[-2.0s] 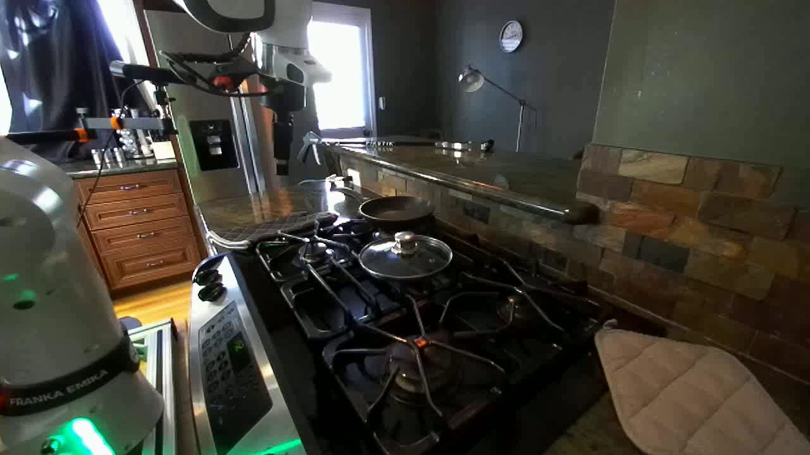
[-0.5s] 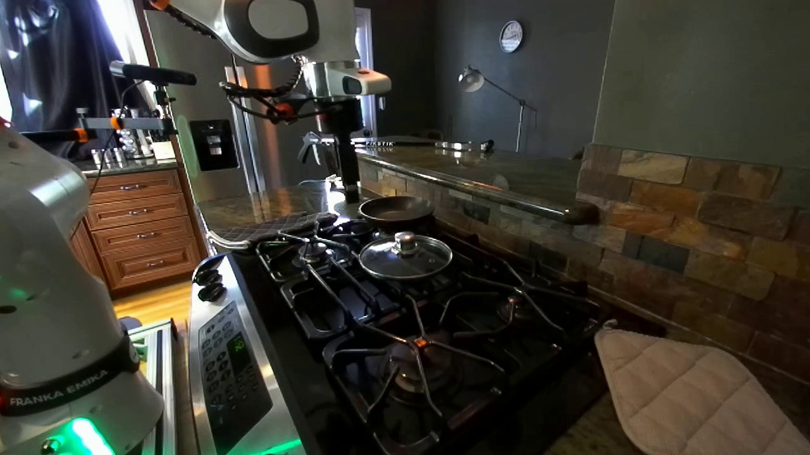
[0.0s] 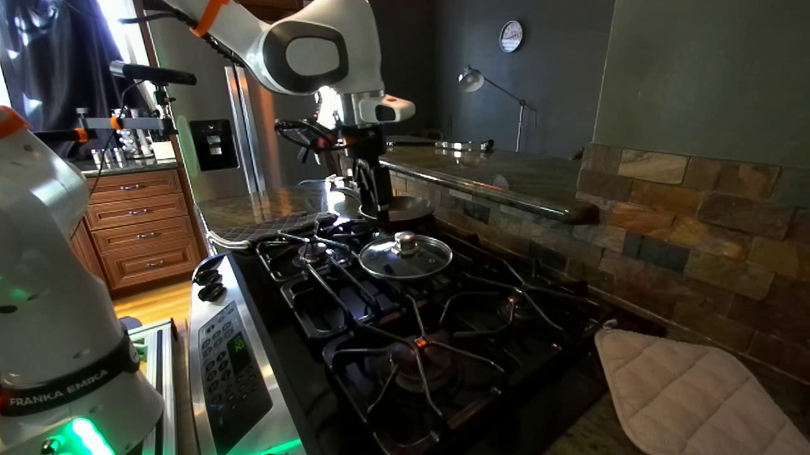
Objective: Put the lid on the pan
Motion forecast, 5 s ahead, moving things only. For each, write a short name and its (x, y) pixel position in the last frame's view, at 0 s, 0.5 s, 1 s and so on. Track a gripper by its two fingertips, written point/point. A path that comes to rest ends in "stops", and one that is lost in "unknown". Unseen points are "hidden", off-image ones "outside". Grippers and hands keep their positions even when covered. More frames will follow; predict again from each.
glass lid with metal knob: (405, 255) (405, 255) (405, 255) (405, 255) (405, 255) (405, 255) (404, 254) (404, 254) (408, 245) (411, 229) (408, 206)
gripper: (384, 221)/(368, 207) (400, 228)/(380, 214) (402, 228)/(383, 214) (407, 235)/(387, 221) (408, 240)/(388, 226) (413, 241)/(392, 227) (411, 244)/(400, 236) (411, 244)/(400, 237) (414, 237)/(402, 231) (417, 217)/(405, 212) (417, 192)/(404, 188)

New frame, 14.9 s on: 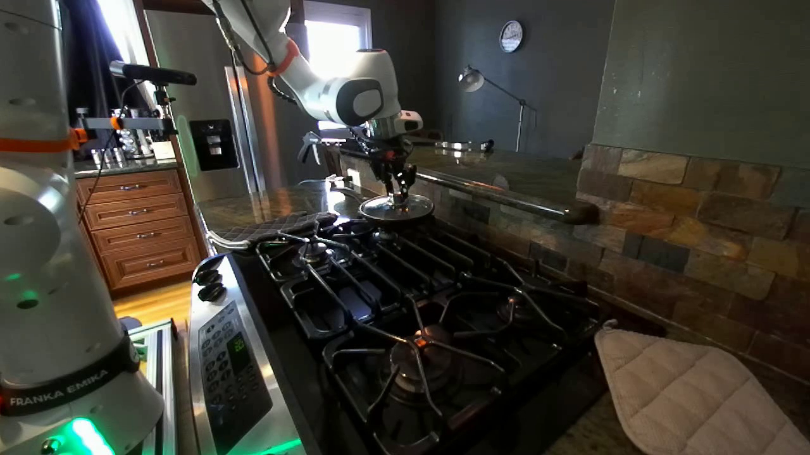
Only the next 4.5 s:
gripper: (405, 197)/(392, 194) (405, 198)/(392, 194) (405, 197)/(392, 194) (405, 195)/(392, 191) (405, 197)/(392, 194) (406, 198)/(393, 195) (411, 194)/(391, 189) (415, 185)/(389, 179) (410, 168)/(386, 163) (401, 147)/(378, 144)

